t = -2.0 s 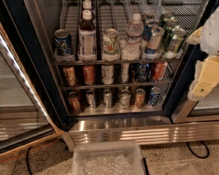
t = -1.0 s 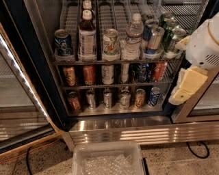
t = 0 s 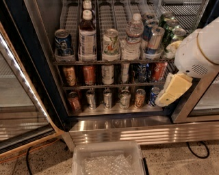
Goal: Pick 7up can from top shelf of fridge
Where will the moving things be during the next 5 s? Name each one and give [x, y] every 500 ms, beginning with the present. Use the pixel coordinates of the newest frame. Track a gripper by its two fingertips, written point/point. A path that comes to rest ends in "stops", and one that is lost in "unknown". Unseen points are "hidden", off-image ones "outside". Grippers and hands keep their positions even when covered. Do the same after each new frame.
robot gripper with yellow fingers: [157, 104]/[167, 48] [146, 106]/[162, 55] [139, 104]/[158, 56] [133, 99]/[156, 55] [119, 86]/[151, 52] [108, 75]/[146, 50] [103, 75]/[142, 52] [89, 73]/[132, 54] [79, 70]/[126, 51] [83, 66]/[119, 52] [85, 64]/[117, 51]

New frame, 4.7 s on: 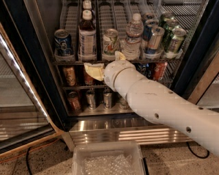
robot gripper with yellow fingers: [85, 64]/[117, 52] [86, 63]/[118, 50] [86, 62]/[118, 49] [87, 61]/[119, 47] [89, 58]/[118, 46] [90, 55]/[117, 45] [91, 53]/[117, 44] [92, 52]/[119, 43] [92, 49]/[120, 41] [94, 46]/[121, 39] [95, 44]/[123, 37]

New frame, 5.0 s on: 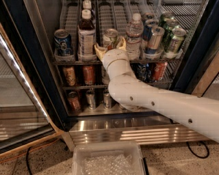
white and green 7up can: [111, 43] [111, 43] [110, 43] [110, 43] [110, 43] [110, 41] [111, 36] [112, 33] [113, 37] [114, 41] [113, 43]
robot gripper with yellow fingers: [95, 44]/[123, 37] [96, 44]/[123, 38] [100, 42]/[121, 38] [101, 42]/[121, 38] [100, 42]/[120, 37] [100, 39]/[120, 35] [101, 33]/[122, 30] [101, 30]/[123, 26] [102, 35]/[123, 30] [103, 39]/[122, 33] [102, 41]/[121, 35]

